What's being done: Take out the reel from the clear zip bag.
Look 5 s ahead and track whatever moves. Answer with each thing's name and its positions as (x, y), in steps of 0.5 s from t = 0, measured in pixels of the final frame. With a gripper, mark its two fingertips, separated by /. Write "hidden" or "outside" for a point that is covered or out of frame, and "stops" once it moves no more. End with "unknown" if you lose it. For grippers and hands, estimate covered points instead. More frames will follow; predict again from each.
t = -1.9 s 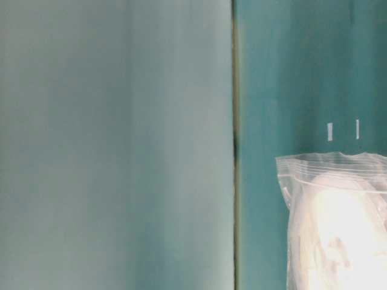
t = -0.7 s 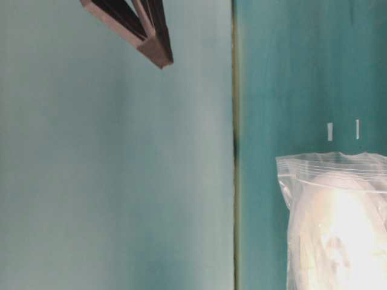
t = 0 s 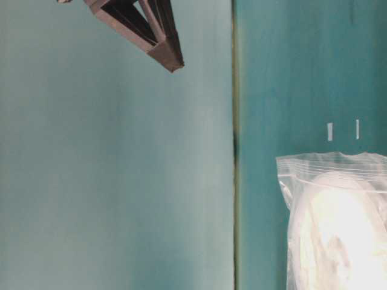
black robot gripper: (173, 72)/(183, 66) (193, 74)/(202, 68) (193, 74)/(202, 68) (193, 74)/(202, 68) (193, 74)/(202, 68) (204, 69)/(212, 62) (256, 100)/(267, 85) (300, 150)/(311, 125) (315, 172)/(332, 148) (321, 188)/(340, 163) (320, 195)/(333, 173)

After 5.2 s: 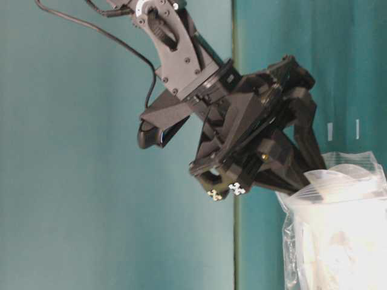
white component reel: (344, 246) (346, 243) (346, 220) (345, 197) (345, 173) (344, 146) (344, 115) (344, 92) (343, 70) (340, 44) (341, 37)
black robot gripper: (318, 196)/(328, 176) (323, 195)/(329, 189) (326, 167)/(331, 160) (328, 138)/(333, 132) (330, 111)/(334, 104) (330, 86)/(334, 80) (330, 57)/(335, 51) (331, 33)/(335, 27) (330, 12)/(334, 6) outside outside

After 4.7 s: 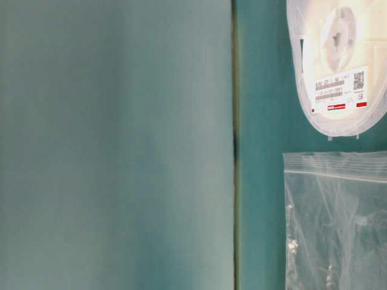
white component reel: (340, 40) (341, 34) (342, 36) (343, 36) (343, 36) (344, 34) (344, 31) (341, 29) (338, 27) (338, 26) (342, 26)
clear zip bag: (340, 230) (340, 230) (340, 228) (340, 228) (340, 230) (337, 234) (333, 235) (331, 235) (329, 235) (330, 234) (334, 234)

